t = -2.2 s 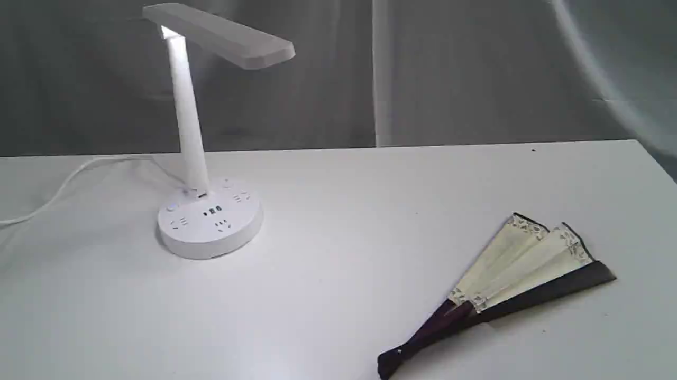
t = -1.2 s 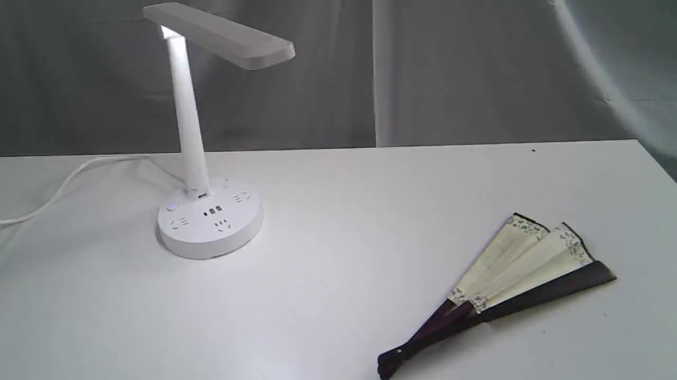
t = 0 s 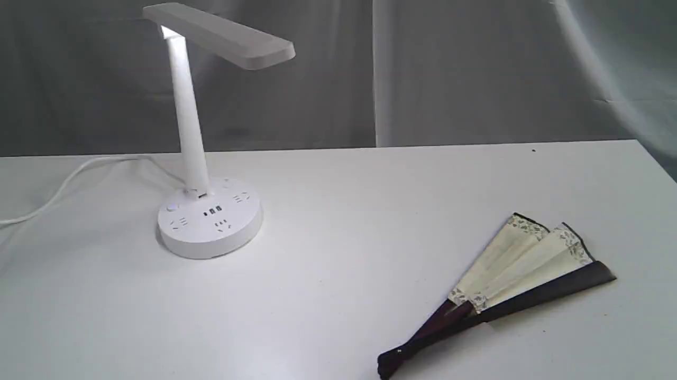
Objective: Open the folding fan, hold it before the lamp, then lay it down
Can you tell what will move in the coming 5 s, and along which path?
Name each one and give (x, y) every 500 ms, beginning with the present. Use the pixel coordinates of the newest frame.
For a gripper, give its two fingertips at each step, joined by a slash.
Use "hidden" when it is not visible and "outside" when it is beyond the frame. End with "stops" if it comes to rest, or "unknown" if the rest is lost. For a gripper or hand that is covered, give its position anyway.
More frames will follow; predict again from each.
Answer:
robot's left gripper: outside outside (1, 272)/(18, 270) (68, 297)/(81, 299) (102, 280)/(114, 282) stops
robot's right gripper: outside outside (644, 233)/outside (559, 229)/(592, 239) (501, 216)/(551, 228) (492, 245)/(539, 262) (493, 263)/(541, 272) (501, 265)/(542, 245) (492, 246)/(541, 251) (496, 261)/(545, 268) (505, 275)/(550, 265)

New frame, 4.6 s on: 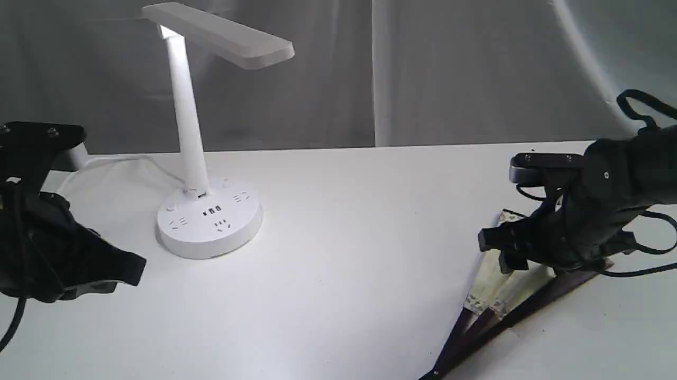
robot's left gripper: (104, 280)/(116, 282) (104, 280)/(116, 282) (106, 273)/(118, 275) (116, 272)/(128, 273) (117, 273)/(129, 274) (115, 279)/(127, 280) (115, 279)/(127, 280) (115, 279)/(127, 280) (115, 279)/(127, 280) (116, 278)/(127, 279) (117, 273)/(129, 274)
robot's right gripper: (502, 267)/(551, 268) (506, 277)/(548, 262) (499, 269)/(539, 250) (504, 255)/(555, 253) (507, 277)/(562, 294) (515, 281)/(559, 317) (531, 291)/(572, 327) (519, 289)/(552, 327) (537, 282)/(562, 325) (529, 274)/(545, 308) (531, 283)/(534, 289)

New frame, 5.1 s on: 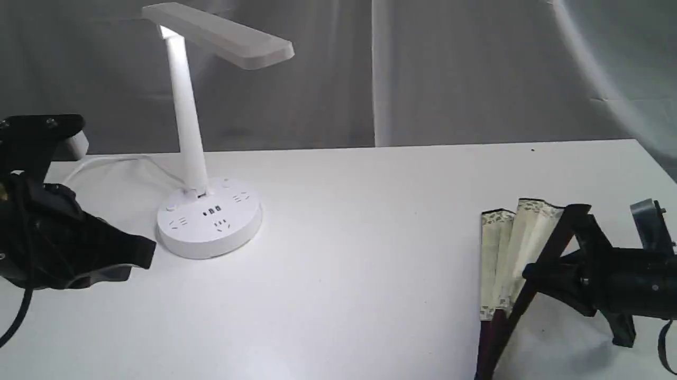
folding paper fan: (519, 273) (501, 250) (492, 269) (496, 245) (499, 237) (501, 234) (497, 234) (491, 235) (484, 236) (481, 239) (479, 241)
robot's left gripper: (118, 269)/(130, 270) (136, 258)/(147, 257) (184, 270)/(193, 269) (290, 248)/(298, 251) (346, 204)/(360, 209) (382, 177)/(382, 177) (399, 251)/(399, 251) (432, 250)/(432, 250) (433, 262)/(438, 231) (441, 262)/(446, 228) (441, 270)/(447, 236)
robot's right gripper: (525, 277)/(527, 282) (509, 251)/(510, 255) (504, 277)/(506, 281) (510, 248)/(512, 252) (511, 245)/(512, 249) (511, 240)/(513, 244) (512, 234)/(514, 238) (512, 233)/(514, 237) (507, 234)/(509, 239) (492, 237)/(493, 242) (491, 238)/(493, 243)

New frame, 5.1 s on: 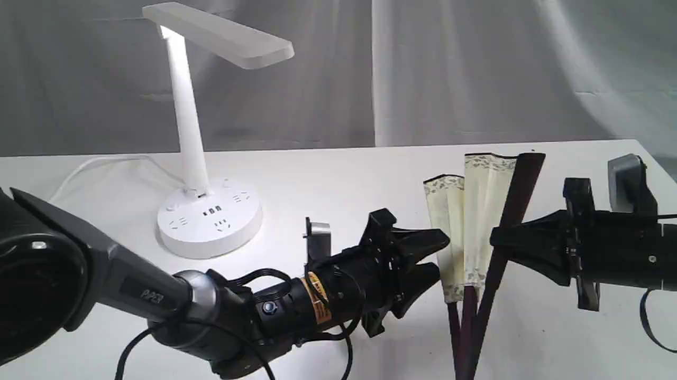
folding paper fan: (478, 242) (467, 243) (457, 236) (449, 222) (449, 216) (455, 209) (466, 201) (476, 195) (462, 194) (447, 193) (459, 180)
robot's left gripper: (441, 270)/(447, 236) (441, 272)/(447, 238) (444, 260)/(445, 256) (418, 228)/(418, 226) (415, 217)/(415, 215) (411, 212)/(411, 210) (412, 203)/(412, 201) (399, 195)/(399, 193) (360, 213)/(360, 211) (340, 210)/(340, 208) (350, 217)/(350, 215)
robot's right gripper: (491, 238)/(493, 243) (473, 243)/(474, 247) (473, 242)/(474, 247) (476, 217)/(477, 222) (477, 213)/(477, 218) (489, 209)/(490, 214) (535, 199)/(536, 205) (557, 198)/(556, 204) (558, 197)/(558, 203) (561, 189)/(560, 196) (627, 189)/(626, 196)

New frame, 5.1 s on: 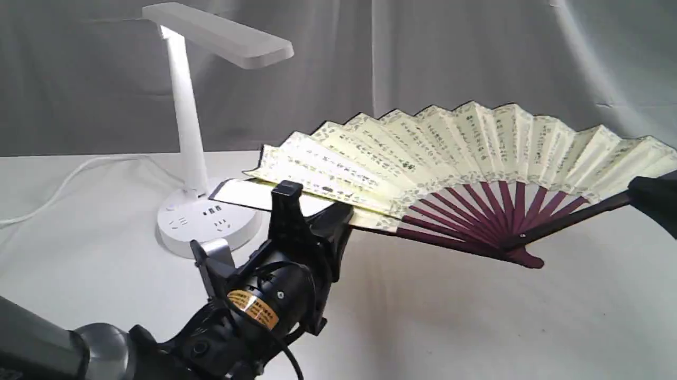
folding paper fan: (462, 176) (444, 185) (420, 181) (397, 177) (362, 152) (337, 136) (322, 132) (305, 126) (304, 127) (302, 135) (305, 148)
robot's left gripper: (347, 214)/(347, 211) (332, 224)/(332, 222) (320, 232)/(319, 230) (271, 227)/(270, 225) (223, 213)/(222, 210) (206, 191)/(206, 188) (185, 194)/(184, 191) (165, 182)/(164, 179) (165, 182)/(164, 179) (156, 191)/(155, 188) (156, 214)/(155, 211)
robot's right gripper: (631, 187)/(630, 195) (632, 186)/(630, 193) (626, 193)/(625, 201) (592, 173)/(591, 180) (581, 131)/(580, 139) (578, 126)/(577, 135) (555, 122)/(553, 131) (548, 121)/(546, 130) (548, 121)/(546, 130) (544, 127)/(542, 136) (540, 132)/(538, 141)

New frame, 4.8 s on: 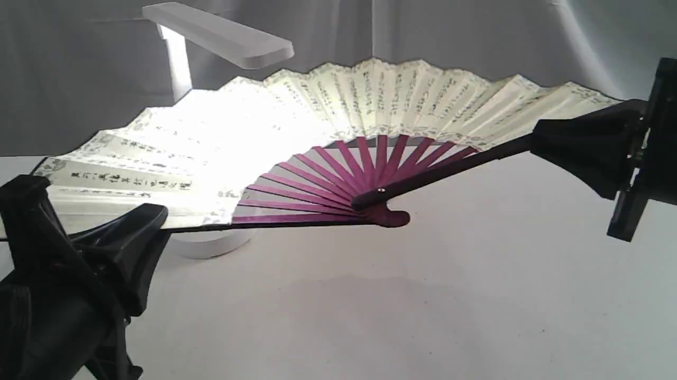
folding paper fan: (305, 149) (305, 148) (305, 147) (305, 147) (310, 146) (324, 147) (371, 163) (411, 191) (425, 221) (440, 245) (458, 256)
robot's left gripper: (158, 215)/(157, 213) (156, 215)/(155, 212) (157, 213)/(156, 210) (157, 213)/(156, 210) (158, 213)/(156, 210) (180, 208)/(179, 205) (236, 215)/(235, 213) (275, 235)/(275, 234) (290, 264)/(290, 262) (308, 281)/(308, 280) (289, 289)/(288, 275)
robot's right gripper: (540, 132)/(538, 141) (540, 132)/(538, 142) (540, 132)/(538, 142) (540, 132)/(538, 142) (540, 132)/(538, 142) (549, 135)/(548, 144) (598, 154)/(597, 163) (617, 185)/(618, 195) (608, 226)/(610, 236) (617, 243)/(620, 254) (644, 252)/(651, 267)

